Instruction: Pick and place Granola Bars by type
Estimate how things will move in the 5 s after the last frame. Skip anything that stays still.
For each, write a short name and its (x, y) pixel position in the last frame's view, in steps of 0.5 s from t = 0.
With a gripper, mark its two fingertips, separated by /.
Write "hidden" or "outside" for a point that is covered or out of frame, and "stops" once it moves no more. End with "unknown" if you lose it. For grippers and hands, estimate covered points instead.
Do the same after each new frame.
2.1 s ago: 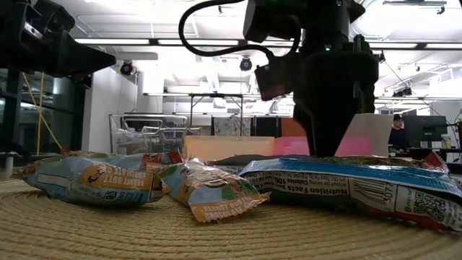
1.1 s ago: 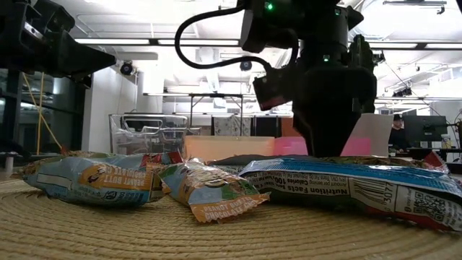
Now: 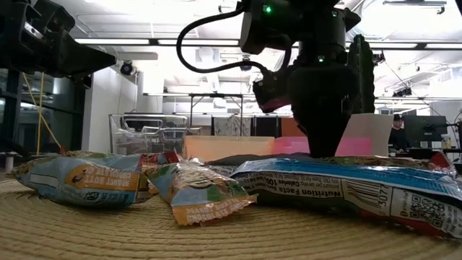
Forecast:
red and green granola bar: hidden (264, 108) hidden (204, 16) (216, 69) (228, 121) (216, 131) hidden hidden hidden hidden
robot's right gripper: (320, 178)/(320, 178) (282, 116)/(285, 120) outside (199, 20)/(202, 28) (246, 88)/(251, 91) (220, 124)/(225, 128) (214, 124)/(224, 133) (203, 96)/(213, 108) (224, 18)/(231, 35) (296, 10)/(304, 33) (358, 81)/(364, 102)

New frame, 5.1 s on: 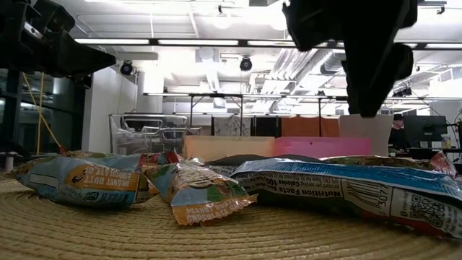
red and green granola bar: (378, 168) (378, 168) (378, 168) (377, 168) (374, 167) (370, 166) (335, 148) (241, 50) hidden hidden hidden
red and green bar with blue seam: (351, 193) (351, 193) (351, 193) (351, 193) (351, 193) (351, 193) (342, 196) stops
purple and green granola bar: (270, 177) (270, 177) (270, 177) (270, 177) (270, 177) (270, 177) (262, 178) stops
blue and orange peanut butter bar: (84, 181) (84, 181) (84, 181) (85, 181) (85, 181) (86, 181) (69, 182) (64, 183) stops
blue and orange peanut butter bar: (199, 192) (199, 192) (199, 192) (199, 192) (199, 192) (200, 192) (182, 194) (178, 194) stops
blue and red granola bar: (121, 166) (121, 166) (121, 166) (121, 166) (121, 166) (121, 166) (113, 166) stops
robot's right gripper: (361, 95)/(367, 114) (353, 120)/(354, 132) (334, 114)/(337, 132) (353, 177)/(352, 177) (346, 199)/(348, 192) (344, 198)/(346, 193) (329, 173)/(331, 173) (215, 58)/(222, 71) outside outside outside

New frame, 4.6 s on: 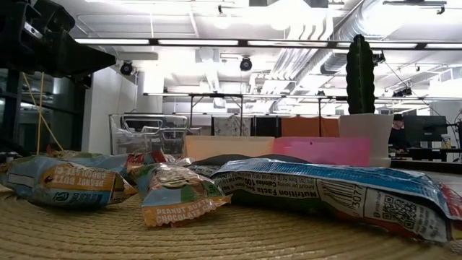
red and green granola bar: hidden hidden (219, 39) (227, 83) (237, 116) (238, 127) (235, 129) (231, 131) hidden hidden hidden
robot's right gripper: outside outside (209, 44)/(215, 49) (226, 95)/(232, 97) (229, 125)/(236, 126) (227, 132)/(234, 133) (222, 146)/(228, 148) (218, 146)/(229, 149) (212, 112)/(222, 117) (205, 49)/(212, 61) (213, 7)/(220, 26)

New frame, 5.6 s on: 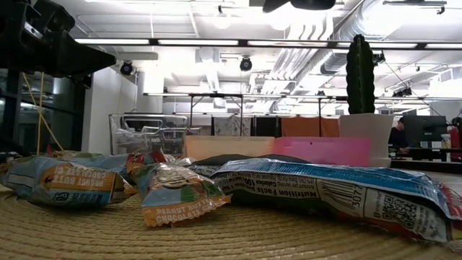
red and green bar with blue seam: (339, 196) (339, 196) (339, 196) (338, 197) (337, 198) (325, 180) (298, 136) (271, 91) (209, 4) hidden hidden
blue and orange peanut butter bar: (64, 183) (64, 183) (64, 183) (62, 183) (60, 183) (56, 184) (48, 184) (39, 184) stops
blue and orange peanut butter bar: (178, 194) (178, 194) (178, 194) (175, 195) (173, 195) (165, 195) (150, 196) (136, 197) (130, 198) stops
robot's right gripper: outside/(266, 8) outside/(322, 39) (329, 68)/(351, 111) (352, 163)/(372, 182) (376, 204)/(389, 211) (363, 213)/(376, 216) (374, 215)/(380, 217) (320, 135)/(330, 147) outside/(232, 12) outside outside

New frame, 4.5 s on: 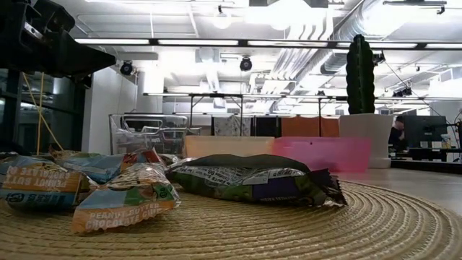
red and green bar with blue seam: hidden hidden hidden hidden (231, 25) (230, 87) (228, 126) (231, 131) hidden hidden hidden
robot's right gripper: outside outside outside outside (226, 12)/(228, 15) (224, 94)/(227, 96) (221, 126)/(226, 129) (223, 128)/(234, 133) (224, 112)/(235, 118) (201, 28)/(208, 44) outside/(219, 15)

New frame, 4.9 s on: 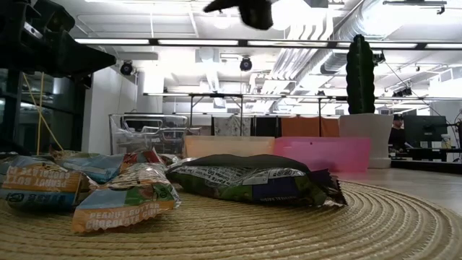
purple and green granola bar: (256, 181) (256, 181) (256, 181) (256, 181) (252, 180) (235, 179) (241, 177) (240, 125) (134, 18) (107, 173) (101, 204)
blue and orange peanut butter bar: (36, 184) (36, 184) (36, 184) (36, 184) (33, 184) (24, 182) (23, 183) (16, 185) stops
blue and orange peanut butter bar: (130, 198) (130, 198) (130, 198) (130, 198) (125, 197) (108, 194) (108, 195) (102, 199) (102, 199) hidden hidden
round woven placemat: (202, 219) (202, 219) (202, 219) (202, 219) (200, 219) (188, 217) (191, 217) (201, 219) stops
robot's right gripper: outside/(204, 8) (252, 33)/(268, 52) (273, 97)/(291, 118) (242, 109)/(271, 134) (256, 156)/(284, 170) (239, 187)/(272, 191) (265, 196)/(288, 199) (268, 129)/(285, 142) outside outside outside

